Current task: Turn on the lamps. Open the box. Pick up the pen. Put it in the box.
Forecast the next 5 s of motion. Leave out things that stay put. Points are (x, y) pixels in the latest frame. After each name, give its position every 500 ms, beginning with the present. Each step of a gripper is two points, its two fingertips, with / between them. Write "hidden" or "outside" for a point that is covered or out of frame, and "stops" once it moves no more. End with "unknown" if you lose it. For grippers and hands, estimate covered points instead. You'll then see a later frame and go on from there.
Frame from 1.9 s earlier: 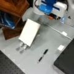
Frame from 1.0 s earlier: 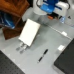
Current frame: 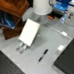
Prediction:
robot gripper: (60, 12)/(71, 15) (63, 12)/(73, 16) (63, 13)/(73, 17) (62, 15)/(72, 18) (63, 17)/(71, 20) (64, 20)/(68, 21) (64, 23)/(65, 23) (64, 25)/(65, 26) (64, 28)/(65, 28) (63, 30)/(65, 31) (63, 32)/(64, 33)

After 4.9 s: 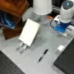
robot gripper: (63, 32)/(64, 32) (62, 33)/(63, 34) (62, 33)/(63, 34) (61, 33)/(62, 34) (60, 32)/(61, 33) (61, 30)/(62, 31) (61, 28)/(63, 28) (62, 26)/(63, 27) (64, 24)/(65, 25) (65, 22)/(67, 22) (63, 20)/(69, 22)

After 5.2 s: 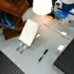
robot gripper: (62, 20)/(70, 22) (60, 19)/(70, 23) (56, 21)/(67, 25) (53, 26)/(65, 29) (53, 31)/(64, 34) (53, 36)/(63, 38) (53, 40)/(63, 42) (53, 45)/(63, 46) (54, 47)/(63, 47) (56, 47)/(65, 48) (57, 48)/(67, 48)

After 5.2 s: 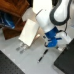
black box lid with white tab: (68, 60) (68, 60) (68, 60) (68, 59) (68, 58) (69, 59) (71, 61) (72, 62) hidden hidden hidden
robot gripper: (58, 48)/(67, 48) (59, 47)/(65, 48) (60, 47)/(64, 48) (61, 46)/(64, 47) (63, 44)/(66, 45) (66, 43)/(70, 44) (71, 43)/(73, 44) (73, 43)/(73, 44) outside outside outside

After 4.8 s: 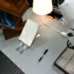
robot gripper: outside outside outside outside outside outside outside outside (61, 37)/(71, 39) (51, 35)/(62, 38) (44, 34)/(55, 38)

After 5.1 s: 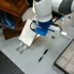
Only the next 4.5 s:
robot gripper: (43, 34)/(53, 38) (40, 36)/(50, 41) (40, 39)/(50, 43) (40, 41)/(51, 46) (41, 44)/(51, 48) (41, 47)/(52, 50) (41, 50)/(52, 50) (40, 52)/(51, 51) (39, 54)/(49, 52) (38, 56)/(47, 54)

